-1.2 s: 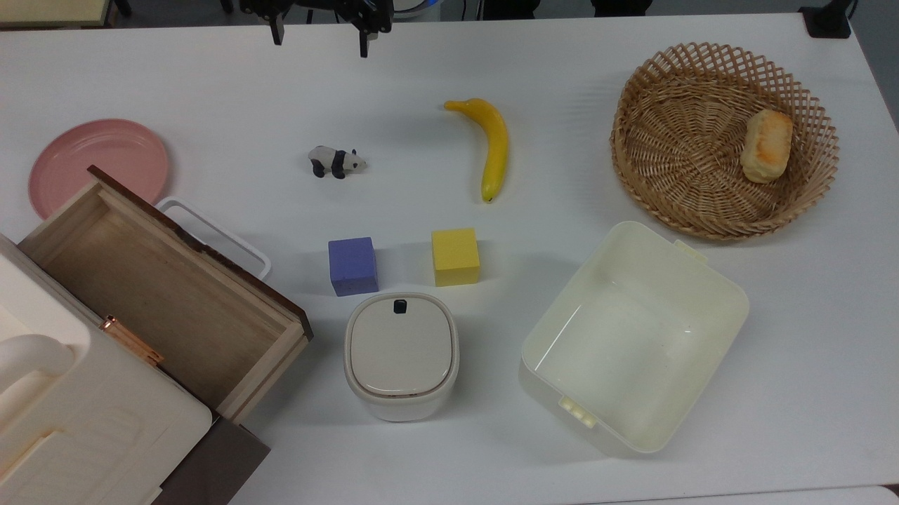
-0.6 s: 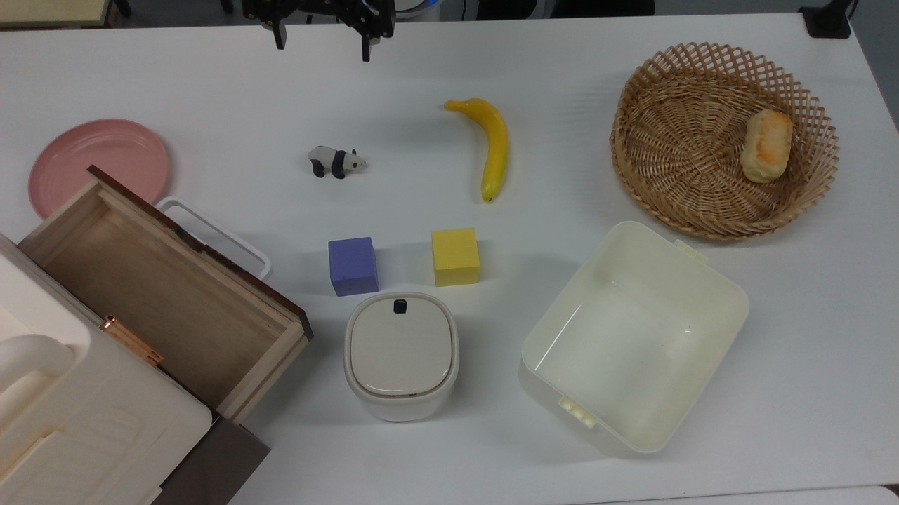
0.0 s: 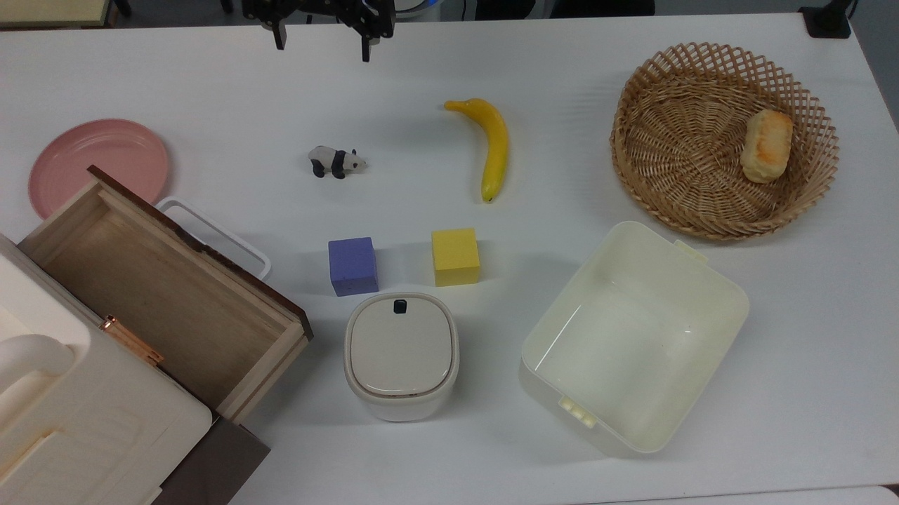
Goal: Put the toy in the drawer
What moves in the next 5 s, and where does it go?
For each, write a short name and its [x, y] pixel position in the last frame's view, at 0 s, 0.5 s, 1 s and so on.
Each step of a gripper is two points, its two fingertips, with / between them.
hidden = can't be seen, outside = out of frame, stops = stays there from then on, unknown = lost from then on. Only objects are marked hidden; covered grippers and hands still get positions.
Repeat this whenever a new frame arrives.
toy panda: [337, 161] [337, 161] [337, 161] [337, 161] [337, 161] [337, 161] [337, 161] [337, 161] [335, 163] [330, 165] [309, 170]
black two-finger gripper: [281, 48]/[365, 60] [281, 49]/[365, 60] [279, 56]/[363, 52] [281, 69]/[357, 40] [295, 67]/[359, 27] [311, 86]/[361, 42] [319, 128]/[352, 80] [320, 166]/[347, 115] [320, 175]/[338, 139] [317, 176]/[327, 156] [295, 180]/[308, 160]

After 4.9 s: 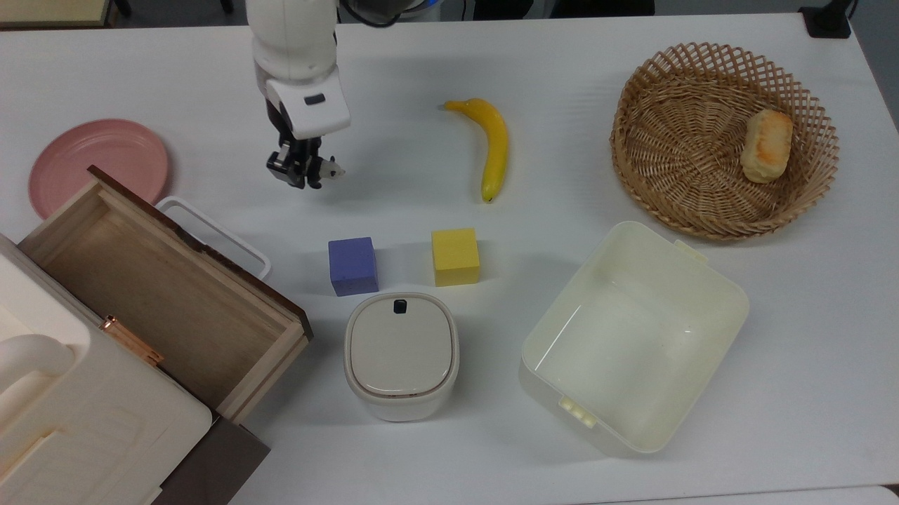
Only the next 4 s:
toy panda: [313, 170] [286, 173] [246, 200] [174, 258] [201, 359] [204, 366] stops
black two-finger gripper: [299, 180]/[312, 160] [269, 182]/[286, 163] [222, 212]/[246, 190] [147, 275]/[180, 250] [117, 276]/[173, 251] [144, 255]/[211, 235] [225, 205]/[299, 194] [295, 137]/[371, 135] [305, 97]/[391, 97]

